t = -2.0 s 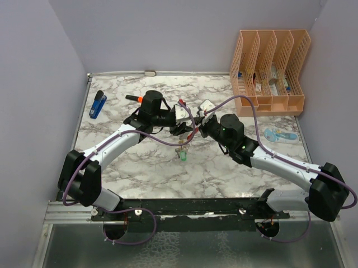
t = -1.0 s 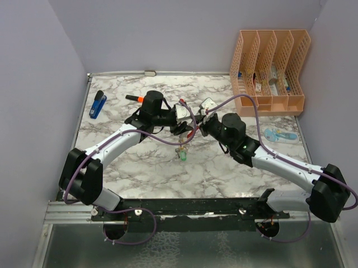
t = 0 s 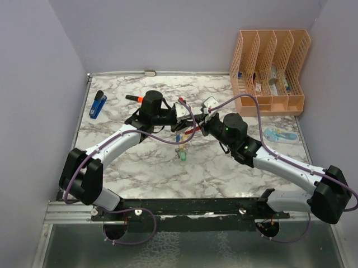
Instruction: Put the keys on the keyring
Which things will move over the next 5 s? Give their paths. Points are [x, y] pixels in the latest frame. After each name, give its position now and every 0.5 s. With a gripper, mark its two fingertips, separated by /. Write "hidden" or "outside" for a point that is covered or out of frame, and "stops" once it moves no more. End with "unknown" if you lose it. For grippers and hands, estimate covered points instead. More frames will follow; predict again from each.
robot's right gripper: [193, 116]/[194, 115] [194, 115]/[194, 115] [194, 115]/[195, 115] [194, 115]/[195, 115] [194, 115]/[195, 115] [196, 116]/[196, 116] [197, 115]/[197, 115] [197, 121]/[202, 116] [194, 128]/[200, 122] [192, 126]/[197, 121] [193, 125]/[197, 121]

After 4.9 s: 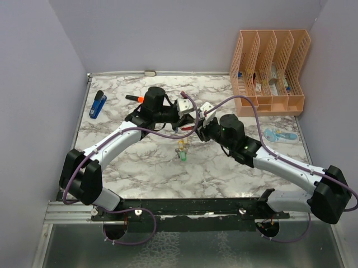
metal keyring holder with red handle: [188, 126] [188, 127] [188, 126] [191, 126] [198, 124] [200, 119] [193, 118] [182, 119] [179, 120] [176, 118] [174, 108]
key with blue tag: [177, 131] [176, 133] [176, 133] [178, 136] [185, 137] [185, 142] [176, 143] [168, 141] [167, 144] [166, 143] [163, 131]
second key with blue tag: hidden hidden hidden hidden hidden hidden [198, 112] [186, 113] [183, 112] [180, 110] [178, 99]
robot's left gripper: [194, 120]/[194, 121] [194, 121]/[194, 122] [194, 121]/[195, 122] [197, 122]/[197, 124] [199, 124]/[199, 126] [201, 111]/[201, 114] [190, 93]/[190, 95] [178, 104]/[178, 106] [175, 107]/[175, 108] [174, 103]/[174, 104] [181, 79]/[181, 80]
robot's right gripper: [192, 126]/[196, 122] [194, 124]/[197, 121] [196, 122]/[196, 122] [199, 121]/[200, 121] [202, 116]/[202, 116] [201, 115]/[202, 115] [198, 115]/[198, 114] [186, 115]/[187, 114] [177, 114]/[178, 113] [178, 115]/[178, 115] [178, 103]/[179, 102]

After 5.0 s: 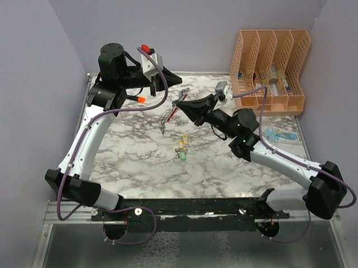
metal keyring holder with red handle: [174, 108] [176, 98] [172, 98] [170, 102] [171, 104] [172, 105] [172, 105] [172, 105] [171, 110] stops
key with blue tag: [163, 131] [164, 121] [161, 121] [161, 128] [162, 133] [164, 133] [164, 134] [165, 133] [162, 138] stops
second key with blue tag: [178, 99] [182, 89] [176, 90] [174, 94] [174, 96] [175, 96] [175, 96] [176, 96] [172, 102] [175, 99] [175, 99]
robot's left gripper: [181, 79]/[182, 80] [170, 76]/[170, 77] [173, 84]/[173, 85] [174, 88]/[174, 88] [173, 90]/[173, 91] [177, 93]/[177, 94] [178, 94]/[178, 94] [178, 94]/[178, 94] [178, 91]/[178, 91] [176, 95]/[176, 95] [176, 95]/[176, 96]
robot's right gripper: [178, 102]/[179, 102] [182, 91]/[183, 91] [177, 92]/[177, 92] [174, 96]/[174, 96] [176, 97]/[176, 97] [176, 99]/[176, 98] [176, 99]/[176, 99] [176, 99]/[177, 99] [175, 103]/[176, 102] stops

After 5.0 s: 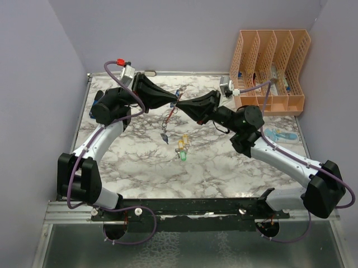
robot's left gripper: [176, 95]/[176, 96] [177, 96]/[177, 96] [178, 97]/[178, 97] [178, 97]/[178, 98] [178, 99]/[178, 99] [178, 98]/[178, 101] stops

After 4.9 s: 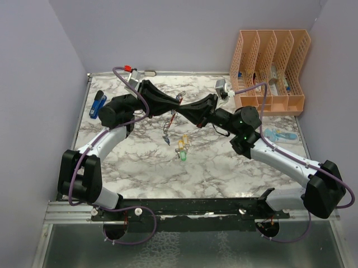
metal keyring holder with red handle: [174, 113] [174, 114] [174, 116] [173, 118] [174, 120] [174, 119] [169, 112] [169, 99] [169, 88] [164, 103] [160, 118]
key with blue tag: [167, 140] [166, 141] [166, 142] [166, 143] [170, 147] [172, 149] [165, 144] [165, 133] [168, 116] [172, 124] [175, 132]
second key with blue tag: [176, 104] [176, 105] [176, 105] [177, 105] [177, 108] [173, 110] [168, 104] [167, 94] [165, 84] [157, 98] [150, 112]
robot's left gripper: [179, 101]/[179, 104] [179, 102]/[179, 103] [181, 104]/[181, 106] [181, 105]/[181, 105] [182, 111]/[181, 111] [169, 99]/[169, 100] [168, 97]/[168, 98] [168, 77]/[168, 77] [166, 78]/[166, 78] [155, 99]/[156, 99] [153, 112]/[153, 112]
robot's right gripper: [177, 108]/[177, 107] [177, 109]/[177, 108] [177, 110]/[177, 109] [177, 110]/[177, 109] [177, 115]/[182, 105] [182, 116]/[191, 104] [181, 125]/[188, 114] [185, 122]/[192, 110] [183, 119]/[190, 109] [181, 123]/[188, 115] [178, 132]/[183, 125]

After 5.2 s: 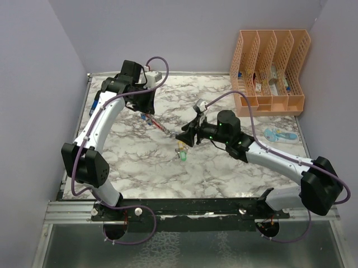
metal keyring holder with red handle: [158, 125] [158, 133] [161, 138] stops
second key with blue tag: [146, 119] [146, 129] [149, 140] stops
robot's left gripper: [154, 113]/[154, 113] [155, 124]/[156, 124] [159, 128]/[160, 127] stops
robot's right gripper: [176, 136]/[181, 129] [169, 149]/[172, 142] [167, 152]/[169, 147] [169, 143]/[172, 140] [164, 139]/[166, 137] [161, 138]/[164, 136] [158, 134]/[161, 132] [158, 135]/[161, 133] [159, 138]/[162, 136] [163, 134]/[166, 132] [161, 138]/[164, 136]

